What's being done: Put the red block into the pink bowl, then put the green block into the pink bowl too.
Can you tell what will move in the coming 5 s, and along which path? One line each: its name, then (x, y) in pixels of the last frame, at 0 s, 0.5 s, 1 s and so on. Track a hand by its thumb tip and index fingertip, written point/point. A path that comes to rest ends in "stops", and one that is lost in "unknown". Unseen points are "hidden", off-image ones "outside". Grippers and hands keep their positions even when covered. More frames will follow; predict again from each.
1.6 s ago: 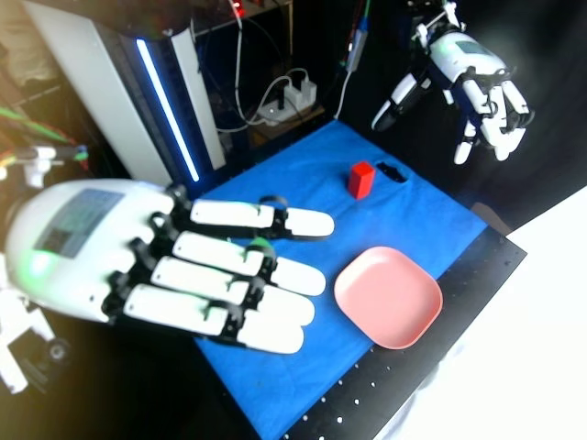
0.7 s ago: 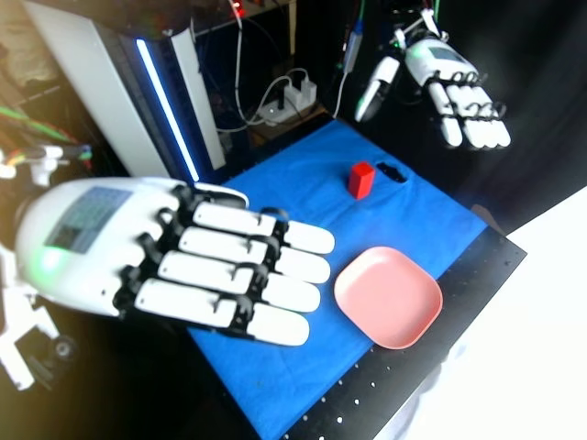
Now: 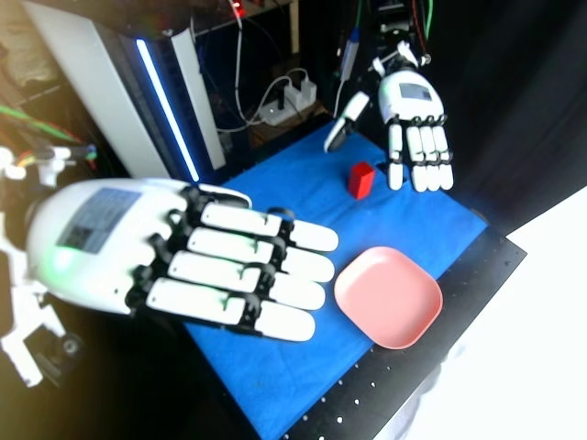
red block: (361, 181) (364, 181) (367, 182) (375, 183) (403, 186) (414, 200) (419, 216) (419, 234) (426, 242) (416, 251) (409, 257)
left robot hand: (249, 206)/(337, 240) (250, 203)/(338, 239) (251, 200)/(340, 238) (252, 196)/(343, 236) (258, 192)/(350, 230) (263, 190)/(356, 226) (270, 184)/(367, 215) (276, 182)/(374, 211) (279, 177)/(381, 202) (282, 171)/(386, 192) (283, 170)/(387, 191)
right robot hand: (328, 150)/(395, 188) (340, 160)/(388, 191) (351, 169)/(380, 194) (365, 176)/(380, 197) (390, 178)/(407, 199) (401, 191)/(420, 215) (406, 206)/(427, 232) (405, 223)/(429, 251) (412, 231)/(439, 258) (403, 240)/(428, 268) (397, 245)/(419, 274)

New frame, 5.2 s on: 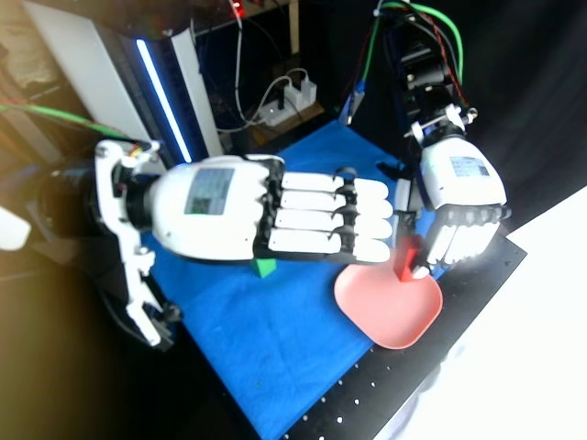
red block: (408, 258) (397, 277) (388, 292) stops
left robot hand: (283, 170)/(387, 191) (283, 169)/(387, 190) (279, 169)/(381, 190) (264, 177)/(357, 200) (260, 206)/(334, 226) (258, 232)/(313, 248) (260, 241)/(297, 253) (260, 245)/(285, 256) (275, 245)/(297, 257) (300, 244)/(322, 257) (322, 245)/(344, 259)
right robot hand: (396, 247)/(417, 276) (398, 244)/(429, 280) (404, 237)/(442, 278) (419, 219)/(459, 253) (420, 208)/(466, 241) (419, 200)/(471, 232) (416, 199)/(468, 232) (416, 198)/(469, 231) (406, 198)/(456, 231) (391, 198)/(436, 231) (376, 196)/(416, 229)

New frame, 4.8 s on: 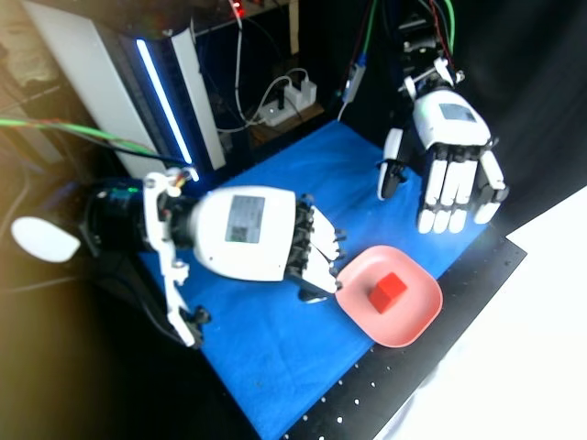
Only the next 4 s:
red block: (388, 292) (388, 292) (388, 292) (388, 292) (389, 293) (394, 293) (403, 291) hidden (405, 287)
left robot hand: (315, 244)/(337, 258) (334, 248)/(356, 261) (354, 252)/(375, 265) (369, 255)/(390, 268) (375, 258)/(396, 271) (376, 259)/(404, 272) (374, 253)/(429, 261) (366, 247)/(442, 252) (337, 246)/(433, 245)
right robot hand: (382, 198)/(424, 231) (367, 194)/(405, 227) (351, 190)/(386, 223) (341, 187)/(375, 219) (339, 186)/(373, 218) (338, 185)/(372, 217) (338, 186)/(373, 218) (349, 185)/(391, 214) (377, 177)/(441, 198)

